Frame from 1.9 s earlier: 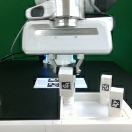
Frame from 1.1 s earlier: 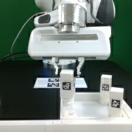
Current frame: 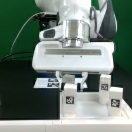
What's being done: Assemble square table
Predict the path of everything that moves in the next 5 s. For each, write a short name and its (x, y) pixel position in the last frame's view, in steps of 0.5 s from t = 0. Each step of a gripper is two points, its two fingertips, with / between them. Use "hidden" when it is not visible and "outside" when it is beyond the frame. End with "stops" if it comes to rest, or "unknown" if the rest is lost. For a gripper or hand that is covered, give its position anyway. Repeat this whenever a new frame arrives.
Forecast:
gripper: (65, 90)/(77, 90) (64, 91)/(81, 91) (58, 89)/(85, 90) (60, 88)/(87, 88) (61, 92)/(86, 93) (68, 92)/(78, 93) (70, 92)/(75, 95) (73, 92)/(74, 97) (68, 92)/(88, 96) (61, 94)/(87, 94) (68, 94)/(80, 94)

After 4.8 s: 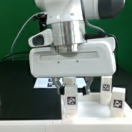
gripper: (62, 94)/(86, 94) (68, 93)/(76, 95) (73, 93)/(76, 96) (65, 91)/(83, 95) (59, 93)/(86, 92) (64, 95)/(85, 94) (66, 94)/(75, 96) (69, 93)/(73, 96) (61, 93)/(79, 97) (55, 95)/(81, 95) (63, 96)/(79, 95)

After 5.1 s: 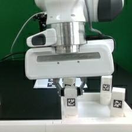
gripper: (63, 95)/(78, 95) (66, 95)/(76, 96) (70, 93)/(72, 97) (61, 93)/(80, 98) (57, 95)/(83, 95) (64, 95)/(77, 96) (71, 94)/(80, 97) (79, 96)/(78, 100) (76, 96)/(76, 100) (70, 96)/(85, 101) (64, 97)/(87, 99)

